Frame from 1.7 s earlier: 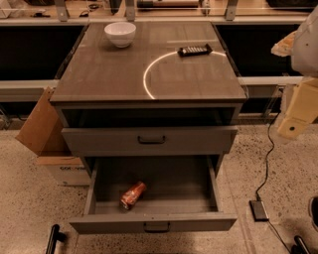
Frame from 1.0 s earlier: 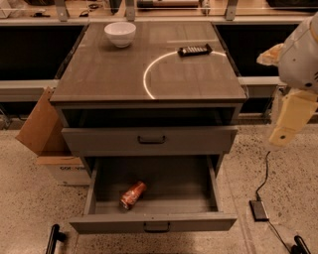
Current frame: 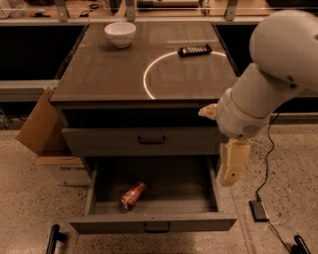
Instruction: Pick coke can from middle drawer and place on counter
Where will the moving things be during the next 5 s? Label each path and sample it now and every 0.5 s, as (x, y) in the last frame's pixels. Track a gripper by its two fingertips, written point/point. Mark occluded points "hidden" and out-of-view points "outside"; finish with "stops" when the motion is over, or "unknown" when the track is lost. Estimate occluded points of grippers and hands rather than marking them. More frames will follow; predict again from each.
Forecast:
robot gripper with yellow fingers: (199, 113)/(225, 185) (182, 127)/(211, 194) (168, 144)/(199, 204) (158, 157)/(191, 211) (155, 160)/(188, 210) (149, 164)/(184, 209) (143, 169)/(180, 208) (141, 170)/(179, 208) (134, 172)/(176, 206) (130, 171)/(172, 203) (128, 171)/(169, 202)

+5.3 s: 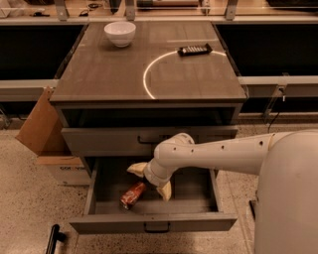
red coke can: (133, 195) (133, 195) (133, 195) (133, 195) (133, 195) (133, 195) (133, 195) (137, 200) (140, 200) (148, 199) (152, 196)
robot gripper with yellow fingers: (127, 170)/(166, 201) (125, 171)/(163, 203) (124, 173)/(162, 205) (123, 176)/(160, 207) (124, 178)/(159, 209) (124, 181)/(159, 211) (126, 187)/(154, 211) (132, 192)/(147, 205) (135, 192)/(150, 203) (144, 190)/(158, 202) (148, 187)/(162, 201)

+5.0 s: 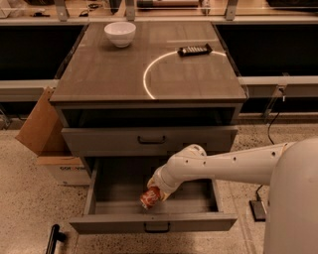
red coke can: (152, 196) (158, 192) (166, 187) (174, 181) (182, 175) (194, 166) (206, 156) (213, 139) (219, 118) (222, 98) (213, 81)
robot gripper with yellow fingers: (148, 187)/(162, 201) (154, 182)/(167, 197) (162, 176)/(175, 192) (170, 170)/(183, 187) (178, 164)/(190, 182) (189, 154)/(202, 173) (201, 143)/(215, 164) (206, 127)/(220, 148) (212, 104)/(225, 127) (214, 85)/(226, 108) (207, 67)/(219, 92)

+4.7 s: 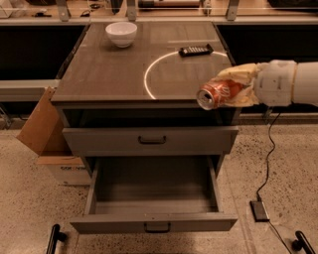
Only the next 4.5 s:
red coke can: (221, 93) (210, 75) (201, 66) (193, 62) (188, 61) (184, 62) (186, 61) (188, 60) stops
robot gripper with yellow fingers: (213, 80)/(225, 104) (204, 61)/(216, 86) (196, 52)/(207, 78) (189, 50)/(200, 75) (184, 50)/(194, 73) (181, 51)/(190, 74) (183, 50)/(192, 72) (185, 47)/(194, 70) (186, 44)/(193, 69) (196, 21)/(208, 73)

